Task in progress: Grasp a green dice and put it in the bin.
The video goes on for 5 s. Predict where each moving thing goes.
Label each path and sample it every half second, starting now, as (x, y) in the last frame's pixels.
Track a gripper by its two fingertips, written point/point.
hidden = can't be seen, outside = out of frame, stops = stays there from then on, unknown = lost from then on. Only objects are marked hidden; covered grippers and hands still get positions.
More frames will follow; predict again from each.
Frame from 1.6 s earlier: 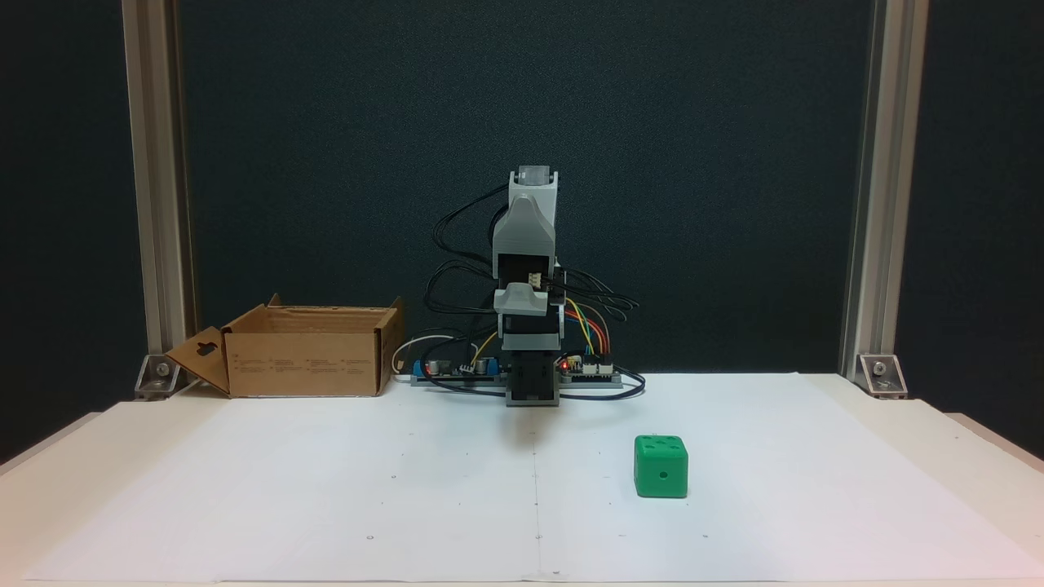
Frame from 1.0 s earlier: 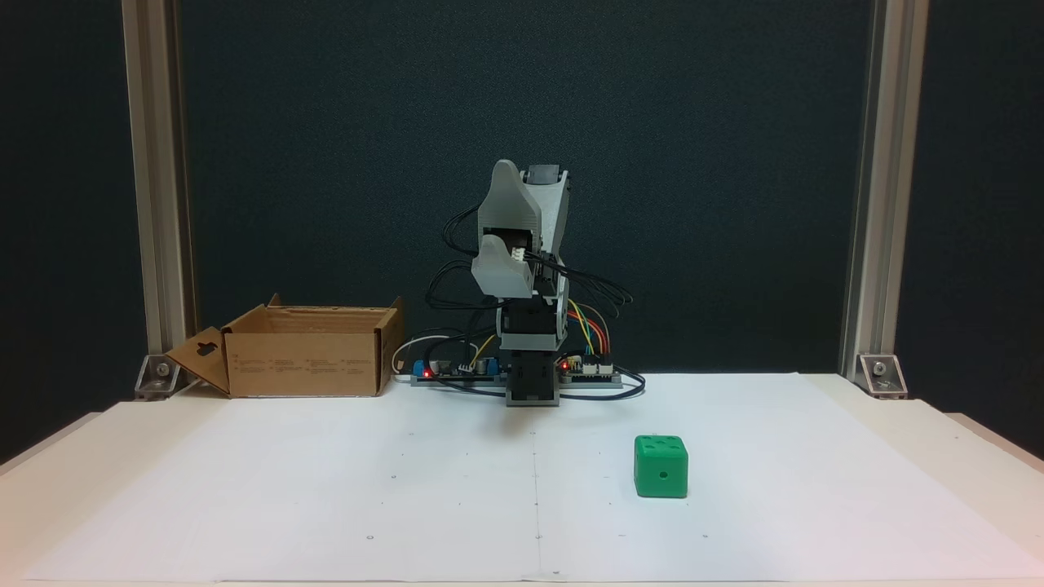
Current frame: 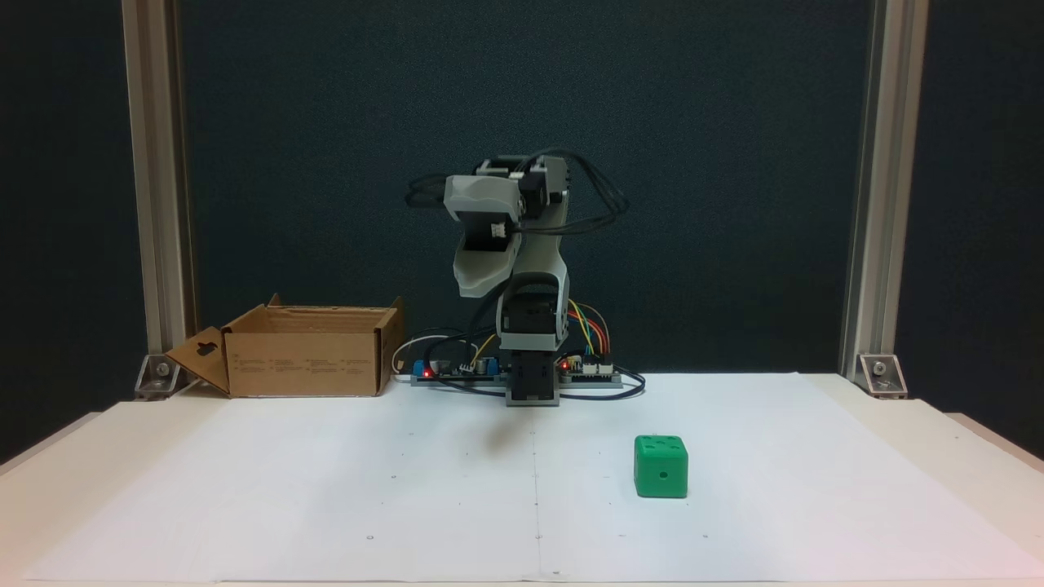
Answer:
gripper: (464, 194)/(474, 265) (505, 281)/(526, 306) (568, 246)/(591, 270) (602, 215)/(617, 246) (633, 214)/(641, 245) (633, 302)/(643, 308) (645, 312)/(656, 316) (665, 342)/(669, 339) (665, 362)/(670, 356) (673, 367)/(673, 362) (673, 366)/(669, 362)

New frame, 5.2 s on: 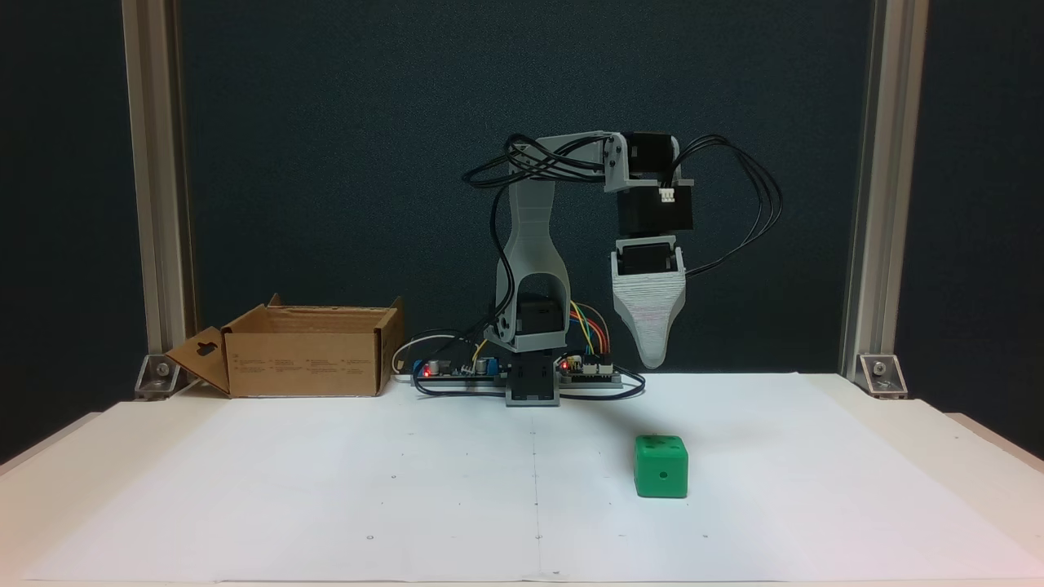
green dice: (661, 466) (661, 466) (661, 466) (661, 466) (661, 466) (661, 466) (657, 465) (560, 354) (463, 242) (339, 215) (325, 225)
gripper: (673, 366)/(669, 362) (676, 416)/(672, 405) (663, 451)/(660, 433) (668, 465)/(664, 445) (679, 481)/(673, 461) (678, 492)/(674, 475) (674, 491)/(673, 480) (636, 356)/(644, 357) (457, 237)/(484, 251) (282, 213)/(313, 229) (306, 229)/(331, 240)

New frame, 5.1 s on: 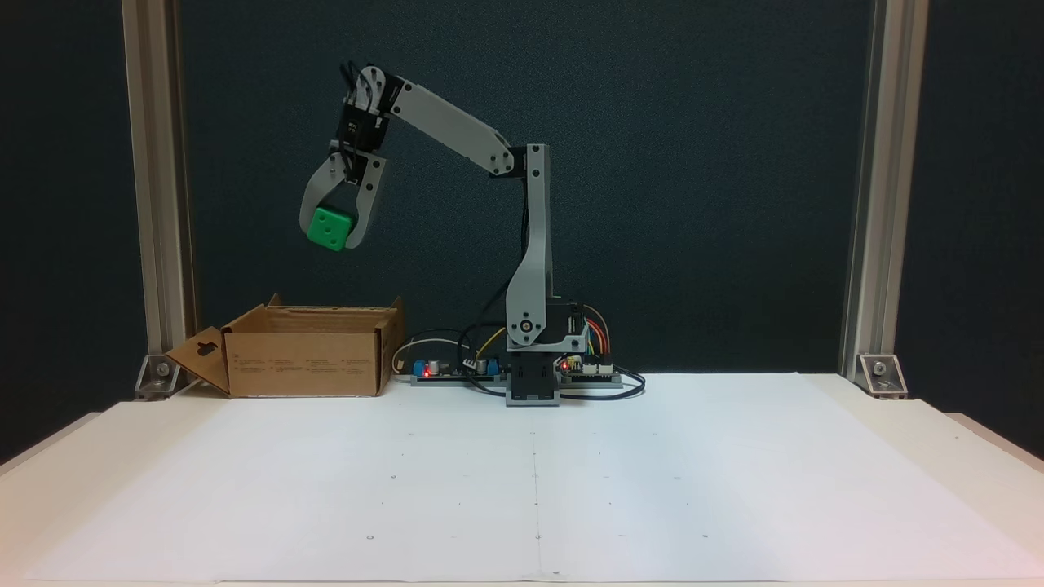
green dice: (328, 228) (332, 274) (327, 291) hidden hidden hidden hidden hidden hidden hidden hidden
gripper: (307, 237)/(333, 247) (308, 285)/(332, 292) (300, 297)/(325, 305) (284, 293)/(330, 306) (229, 203)/(276, 241) (339, 136)/(381, 205) (505, 132)/(521, 204) (539, 6)/(548, 100) outside/(533, 54) (519, 60)/(519, 147) (518, 129)/(518, 213)

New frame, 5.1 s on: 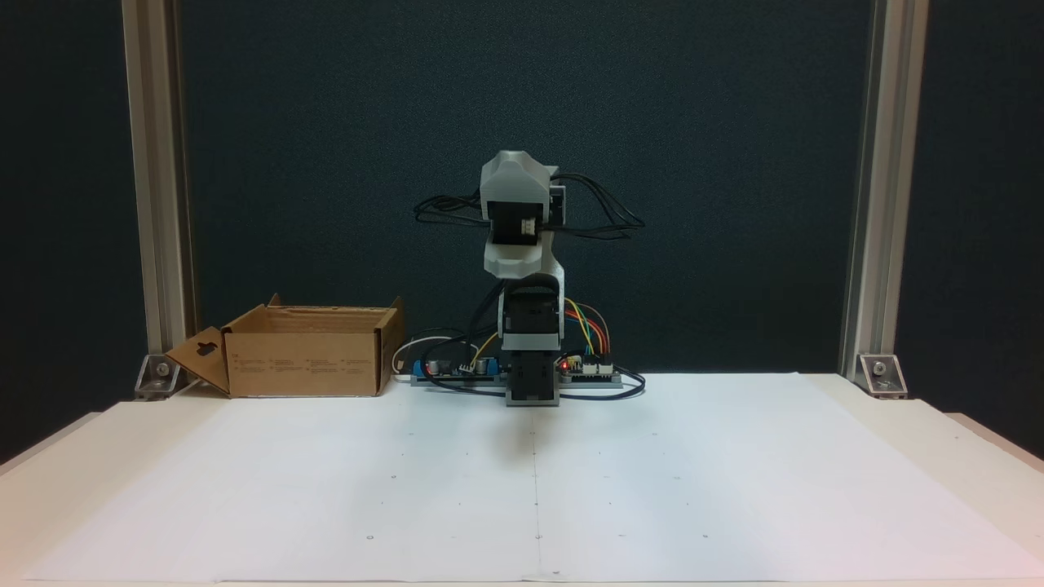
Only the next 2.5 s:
gripper: (518, 146)/(519, 229) (520, 199)/(520, 278) (524, 194)/(522, 271) (525, 186)/(522, 259) (526, 164)/(523, 232) (526, 171)/(523, 240)

